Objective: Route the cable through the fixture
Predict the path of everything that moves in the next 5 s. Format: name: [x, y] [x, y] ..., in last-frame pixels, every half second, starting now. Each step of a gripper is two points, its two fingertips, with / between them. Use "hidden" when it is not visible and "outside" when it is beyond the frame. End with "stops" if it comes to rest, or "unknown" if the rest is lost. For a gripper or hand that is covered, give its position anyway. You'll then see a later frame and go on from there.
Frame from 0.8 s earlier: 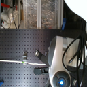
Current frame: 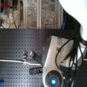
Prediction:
white cable with green tape: [47, 66] [46, 66] [46, 65] [45, 64] [44, 62] [44, 61] [43, 59] stops
robot's right gripper: [49, 62]/[48, 61] [48, 62]/[48, 61] [49, 61]/[49, 60] [46, 60]/[46, 59] [45, 60]/[45, 59] [44, 59]/[44, 59] [43, 58]/[43, 57] [43, 58]/[43, 57] [43, 58]/[43, 57] stops

